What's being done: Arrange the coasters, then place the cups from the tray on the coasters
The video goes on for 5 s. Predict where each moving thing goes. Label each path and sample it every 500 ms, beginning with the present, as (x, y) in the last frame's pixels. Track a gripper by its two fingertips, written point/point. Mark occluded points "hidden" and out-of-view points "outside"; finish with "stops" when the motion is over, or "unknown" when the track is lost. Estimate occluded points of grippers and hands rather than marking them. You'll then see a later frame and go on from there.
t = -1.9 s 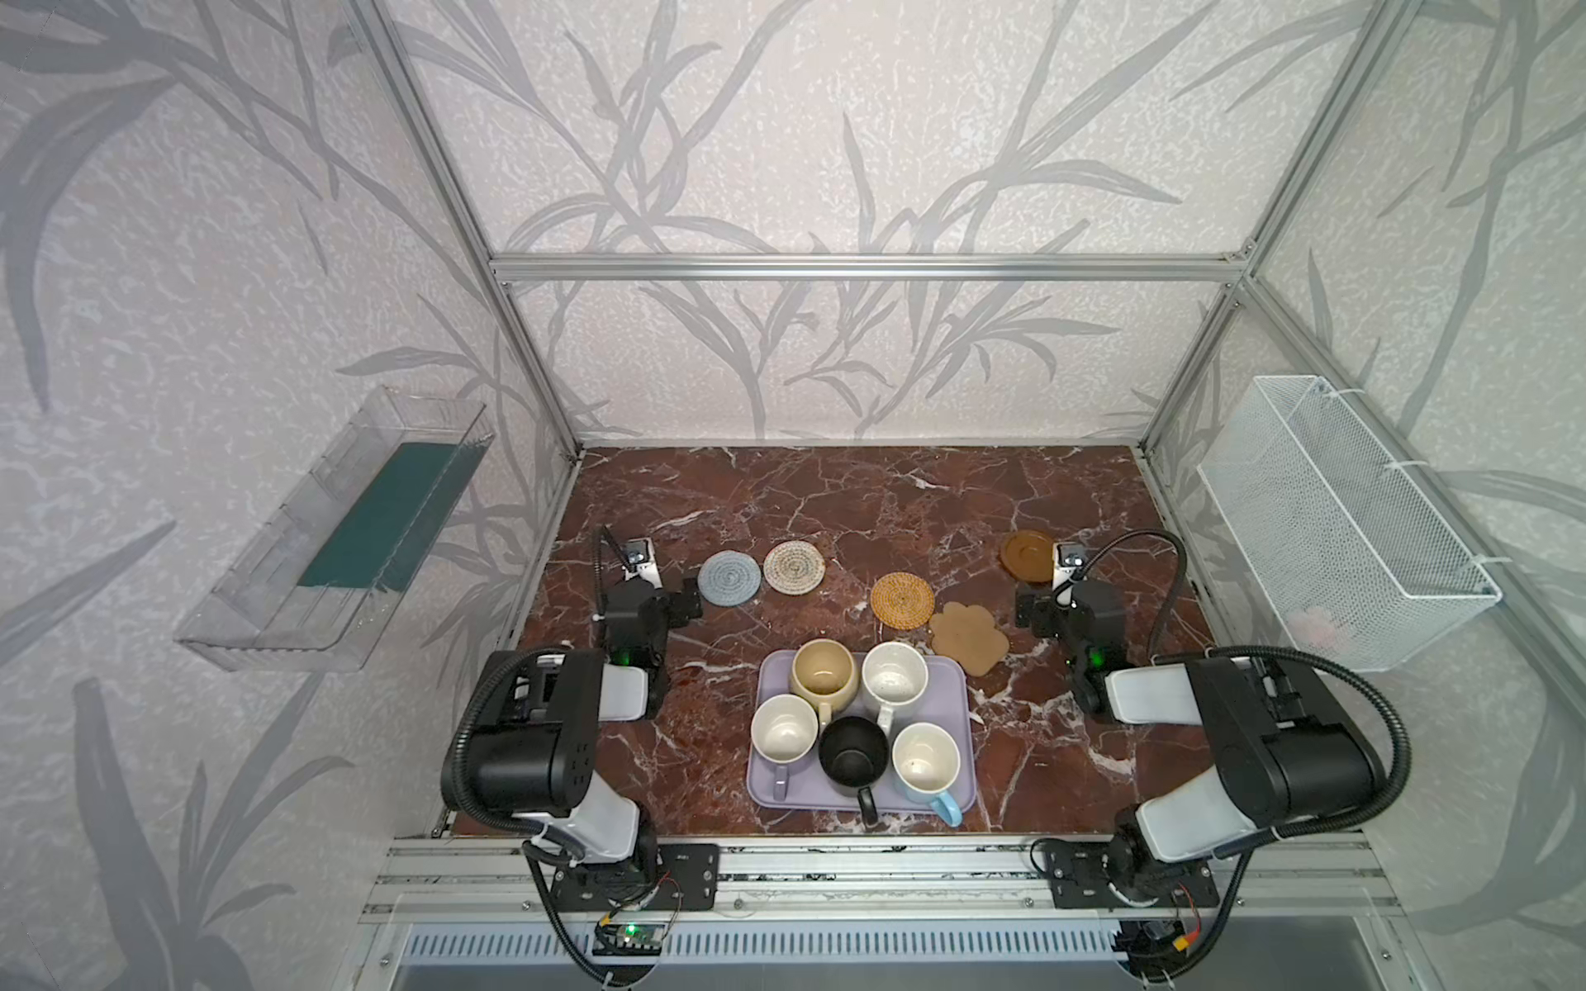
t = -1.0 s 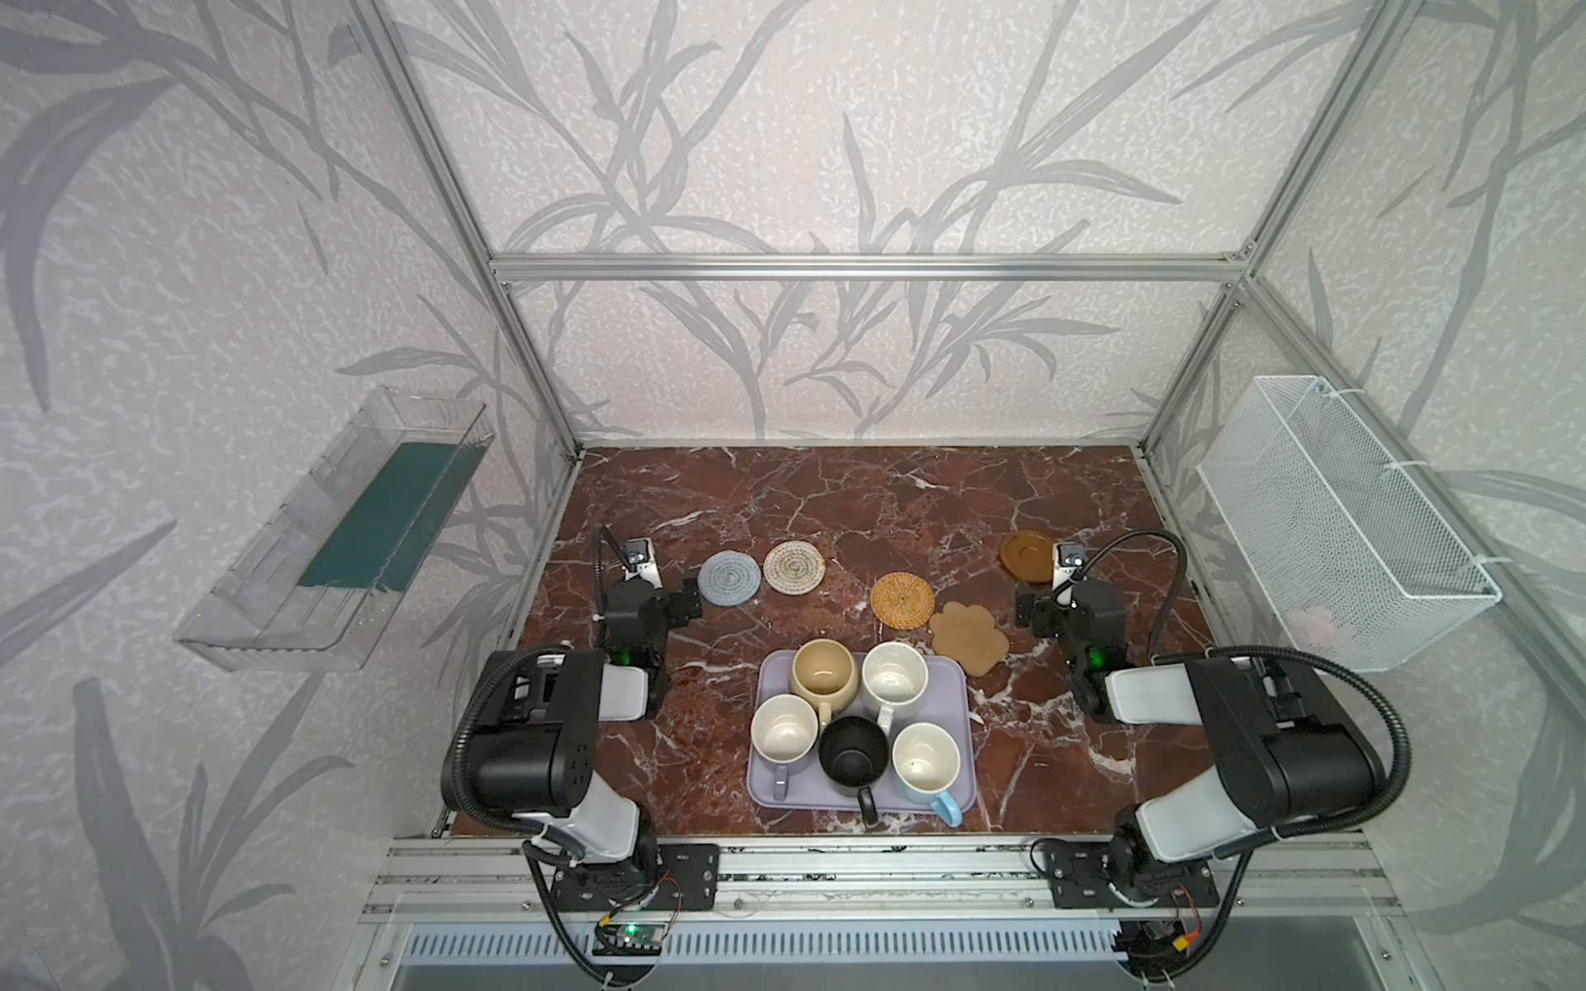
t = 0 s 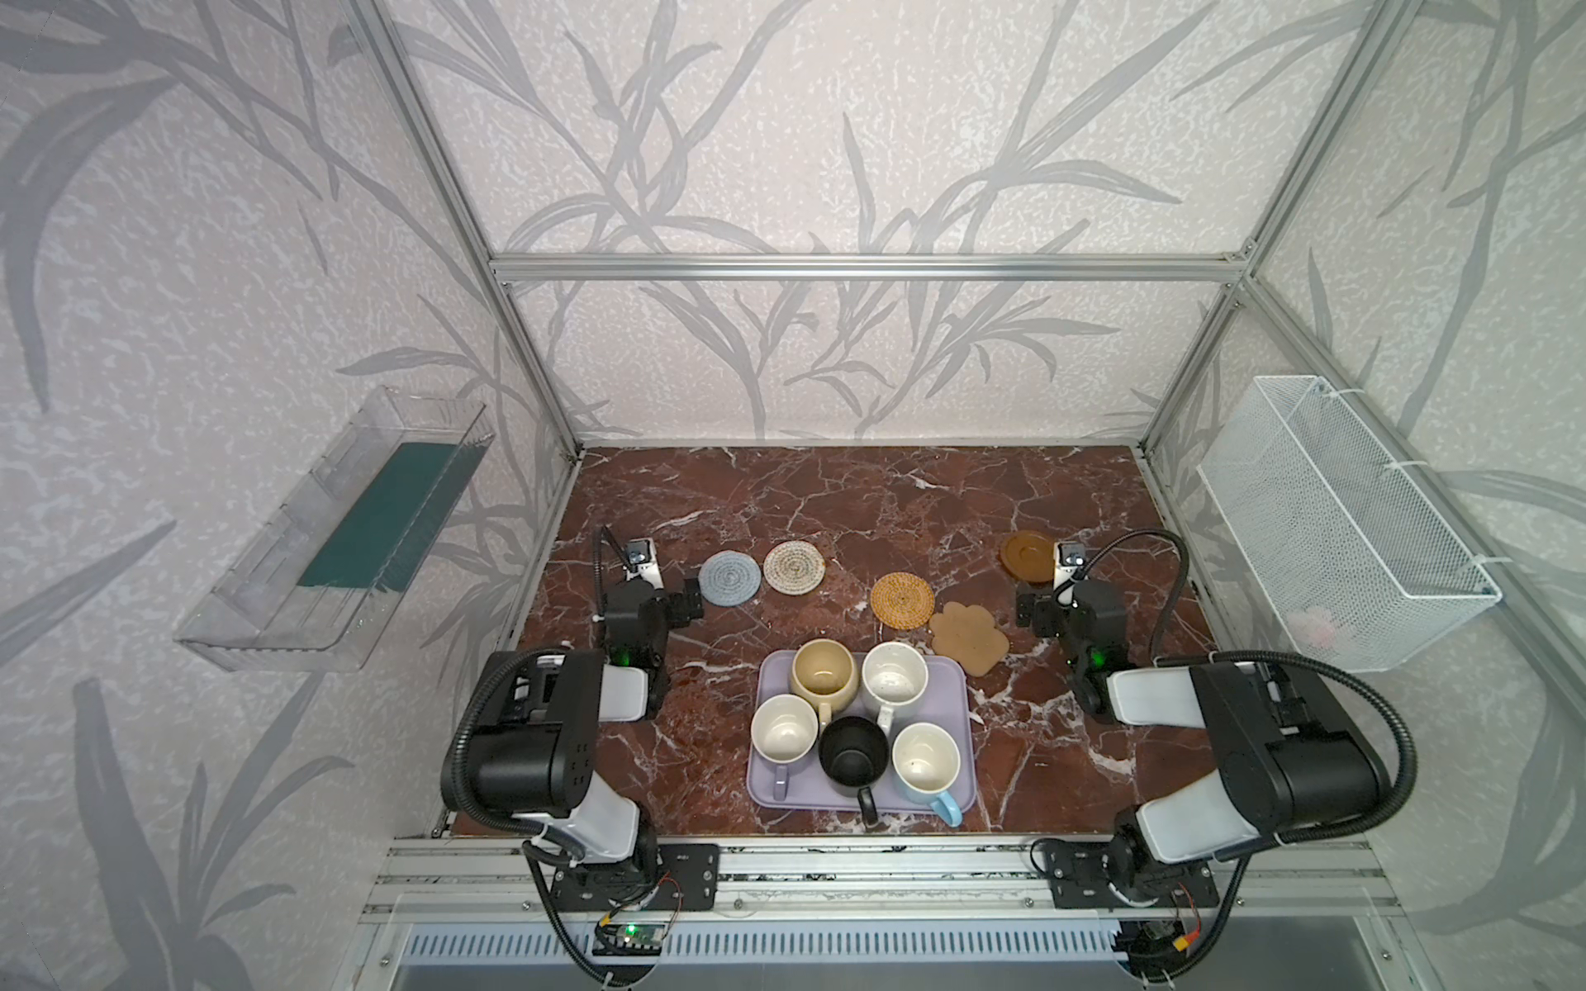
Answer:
robot's left gripper: (627, 579)/(688, 572) (607, 550)/(672, 539) (638, 537)/(693, 511) (695, 571)/(748, 543) (708, 578)/(751, 559) (696, 595)/(735, 579) (693, 590)/(725, 576) (692, 584)/(726, 569) (688, 564)/(733, 543) (753, 564)/(788, 551) (763, 585)/(792, 573)
robot's right gripper: (1024, 582)/(1085, 580) (1031, 561)/(1095, 562) (1005, 563)/(1064, 566) (940, 557)/(997, 548) (896, 573)/(950, 556) (894, 571)/(948, 554) (891, 572)/(944, 553) (862, 589)/(909, 564) (860, 588)/(906, 566) (868, 596)/(917, 578) (871, 599)/(921, 582)

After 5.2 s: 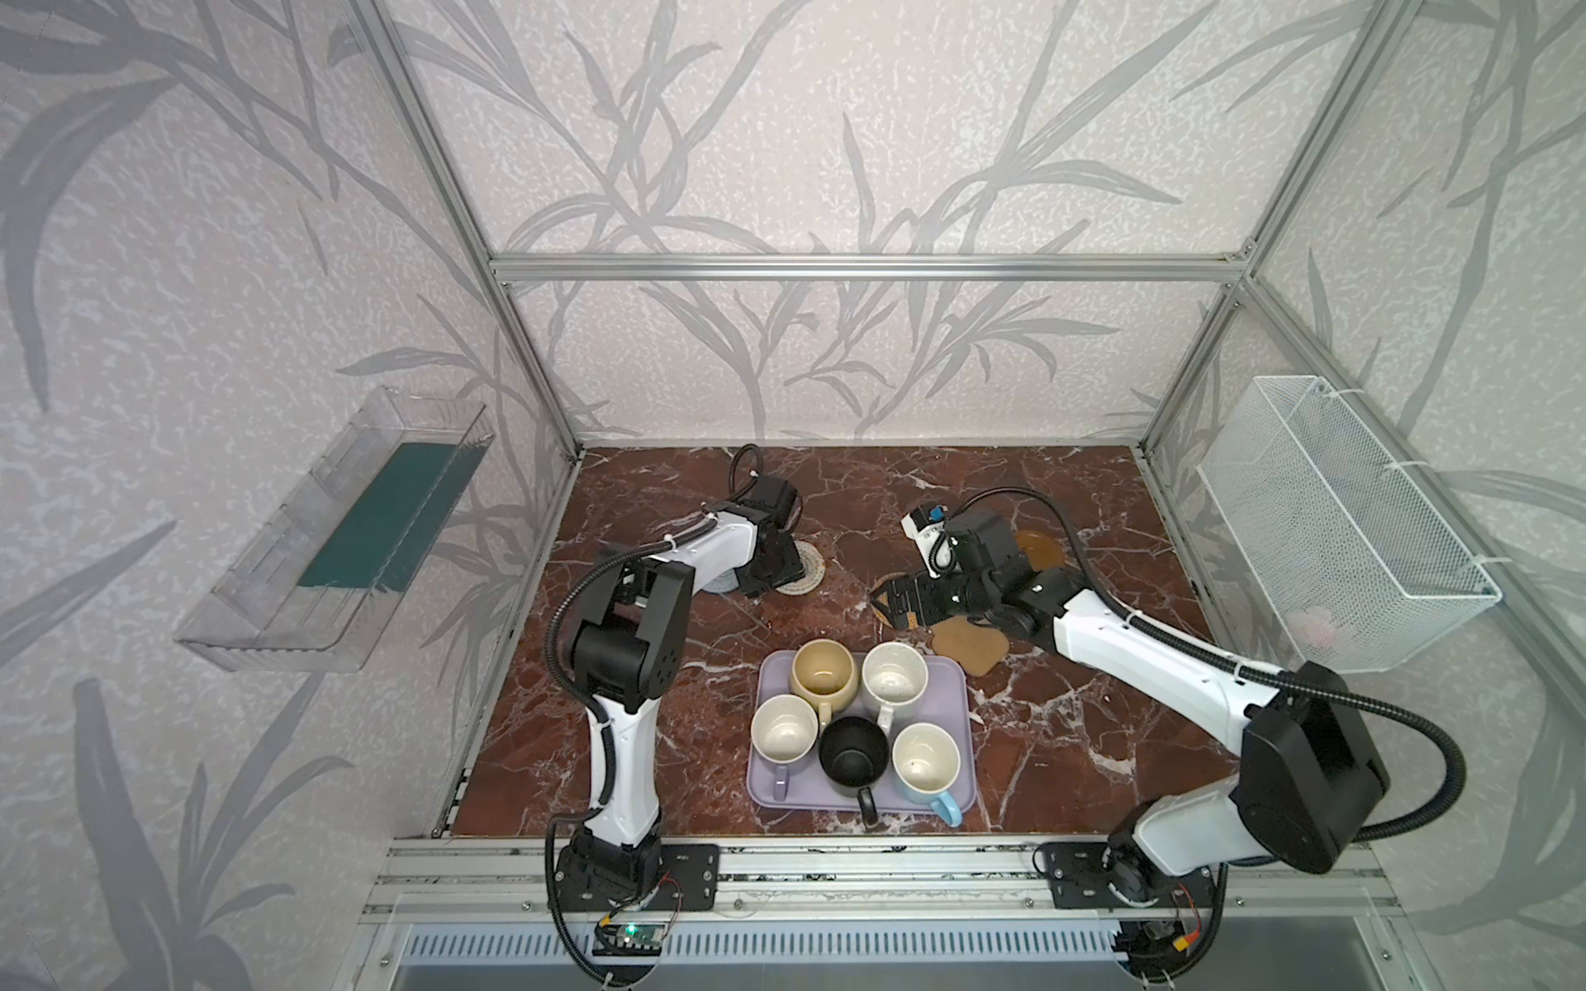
orange woven round coaster: (902, 600) (902, 600) (902, 600) (902, 600) (902, 600) (902, 600) (898, 596) (888, 585) (879, 568) stops
robot's left gripper: (766, 587)/(794, 576) (773, 580)/(800, 568) (771, 579)/(805, 564) (763, 554)/(815, 530) (793, 561)/(844, 540) (798, 587)/(850, 568) stops
robot's right gripper: (871, 599)/(921, 582) (871, 600)/(921, 584) (873, 599)/(923, 583) (885, 598)/(939, 584) (908, 601)/(958, 594) (904, 606)/(935, 601) (895, 608)/(919, 604) (883, 591)/(906, 588) (870, 570)/(893, 567) stops

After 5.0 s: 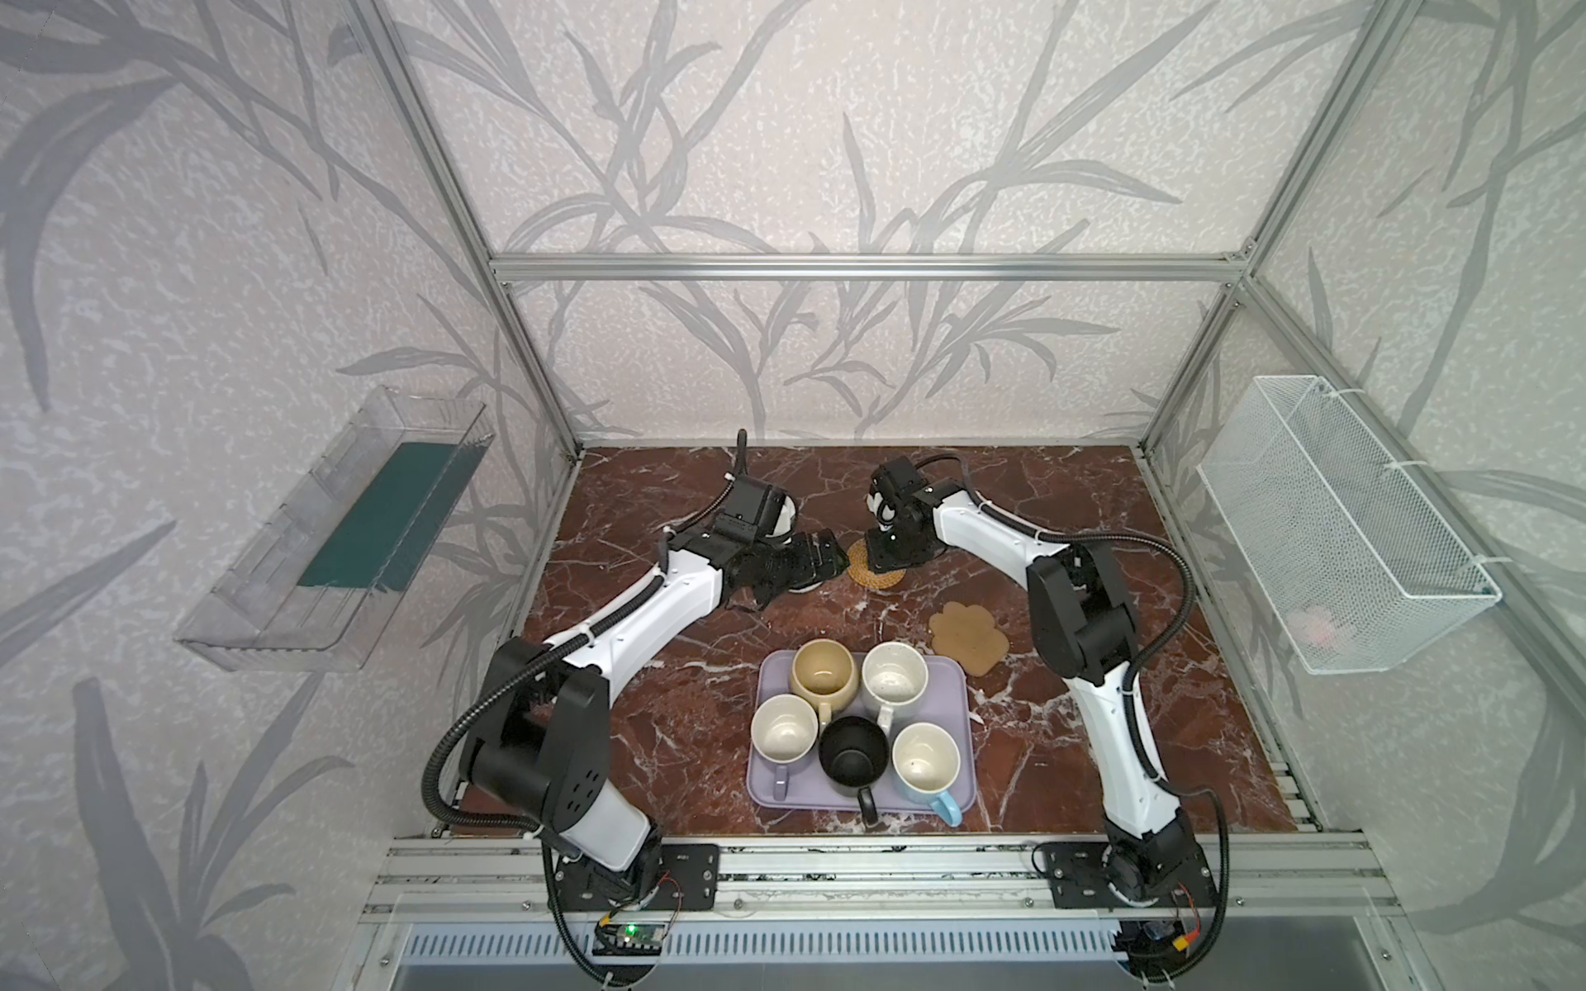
flower-shaped cork coaster: (969, 637) (969, 637) (969, 637) (969, 637) (969, 637) (969, 637) (969, 632) (969, 618) (969, 606) stops
robot's left gripper: (797, 582)/(849, 562) (796, 579)/(848, 560) (824, 579)/(878, 569) (841, 580)/(898, 577) (833, 582)/(891, 581) (831, 580)/(890, 578) stops
robot's right gripper: (868, 565)/(891, 562) (866, 547)/(905, 541) (923, 587)/(981, 578) (959, 643)/(1017, 631) (946, 644)/(994, 630) (943, 642)/(986, 629) (946, 631)/(989, 625) (946, 600)/(990, 604) (953, 604)/(1003, 604) (952, 630)/(997, 619) (948, 630)/(984, 618)

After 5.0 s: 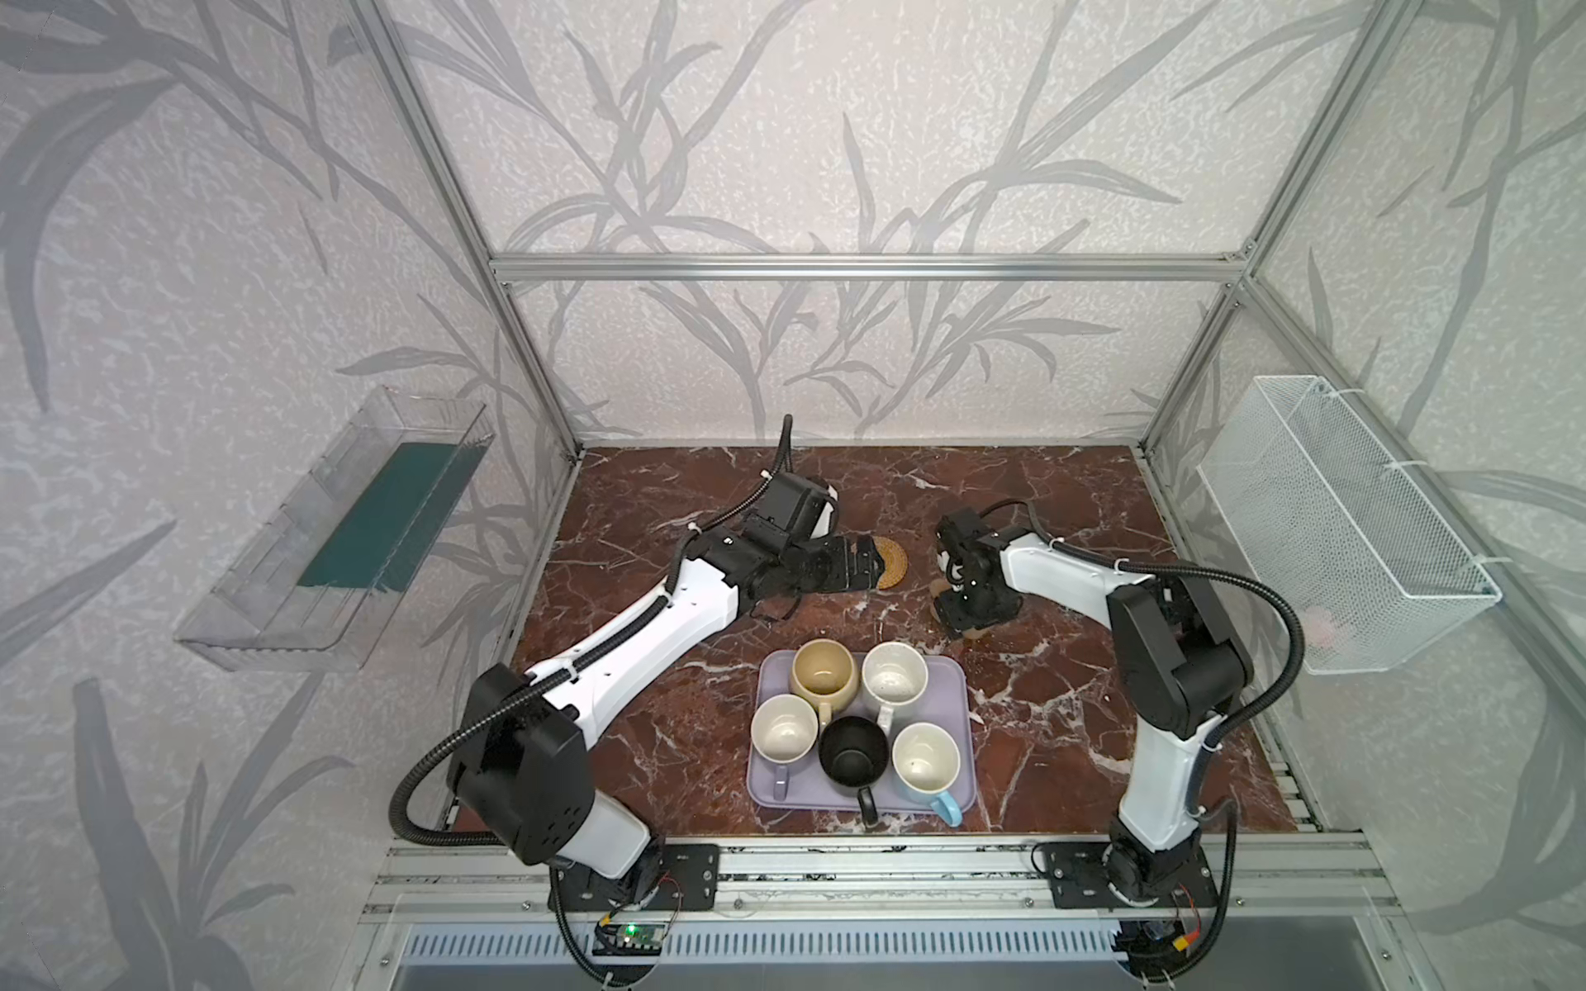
flower-shaped cork coaster: (969, 600) (964, 580) (957, 565) stops
robot's left gripper: (826, 574)/(884, 567) (822, 575)/(880, 568) (817, 579)/(876, 572) (812, 578)/(870, 570) (810, 582)/(868, 572) (834, 566)/(890, 556) (841, 575)/(898, 565) (850, 571)/(907, 561) stops
robot's right gripper: (948, 632)/(985, 619) (944, 609)/(976, 604) (937, 580)/(968, 582) (933, 575)/(966, 578) (923, 557)/(977, 563) (968, 529)/(1026, 538) (1017, 544)/(1071, 552) (1034, 549)/(1072, 555) (1038, 561)/(1066, 565) (1045, 578)/(1073, 582) (1042, 576)/(1073, 581)

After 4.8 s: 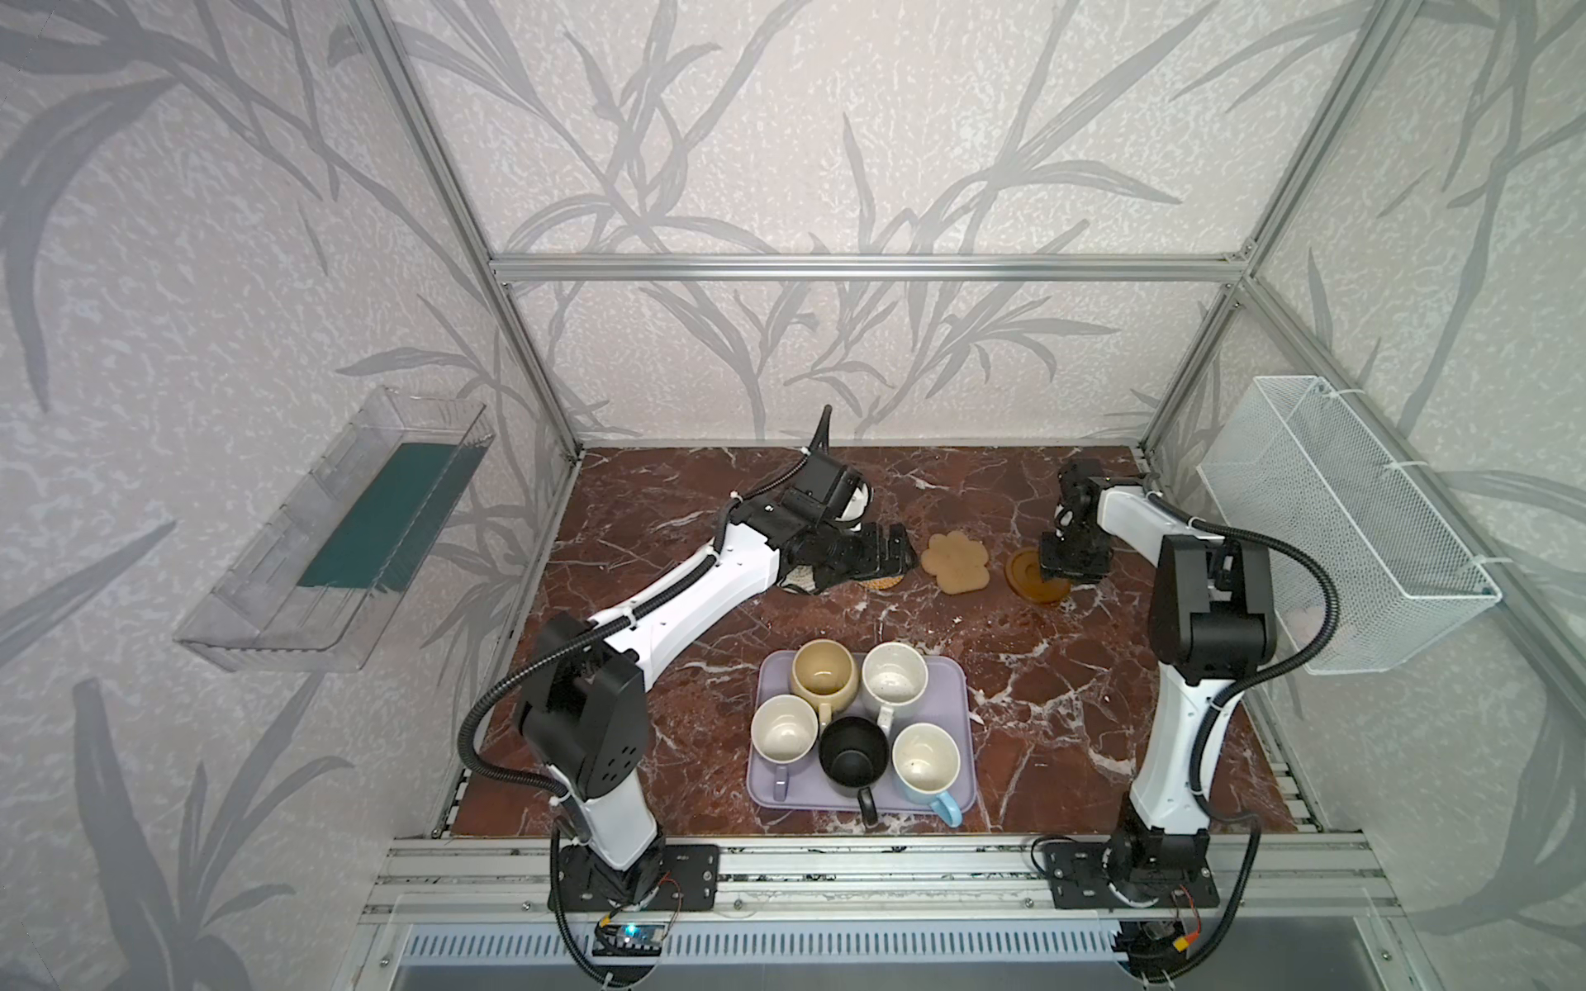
robot's left gripper: (862, 572)/(918, 563) (857, 569)/(914, 561) (834, 585)/(894, 579) (776, 639)/(842, 639) (776, 663)/(841, 667) (789, 679)/(836, 682) (803, 689)/(839, 691) stops
robot's right gripper: (1044, 578)/(1073, 581) (1034, 557)/(1082, 565) (1036, 531)/(1097, 544) (981, 576)/(1027, 581) (945, 614)/(990, 603) (945, 612)/(993, 602) (947, 610)/(995, 602) (946, 619)/(995, 612) stops

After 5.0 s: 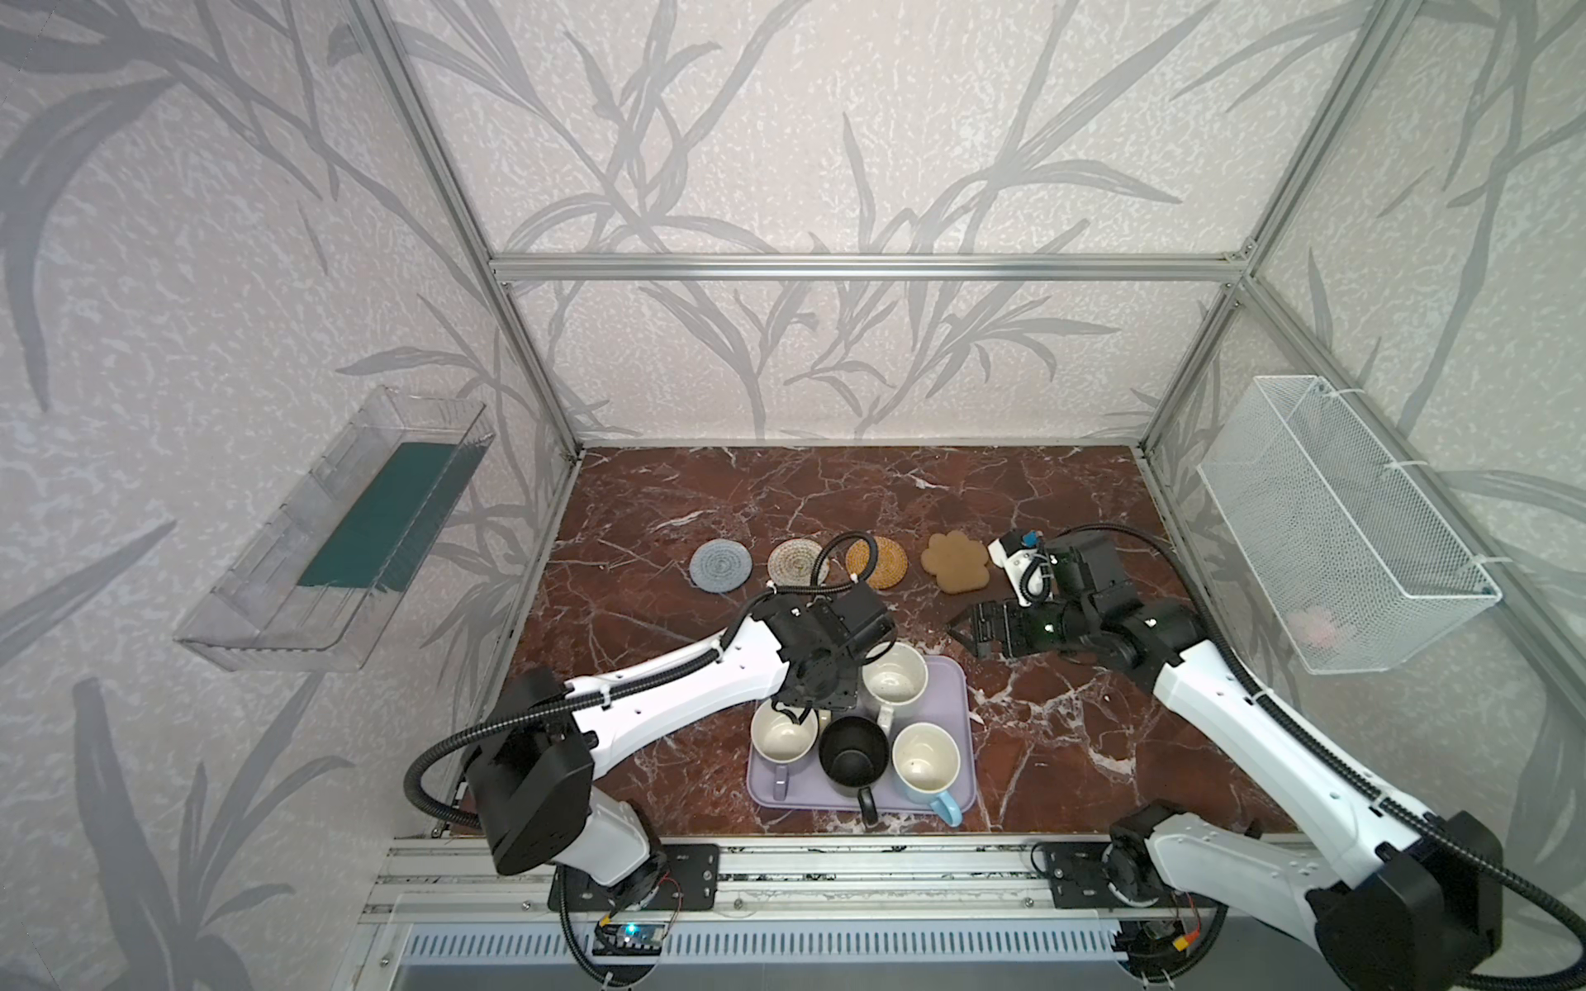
robot's right gripper: (947, 630)/(997, 622) (940, 632)/(987, 623) (923, 650)/(967, 631) stops

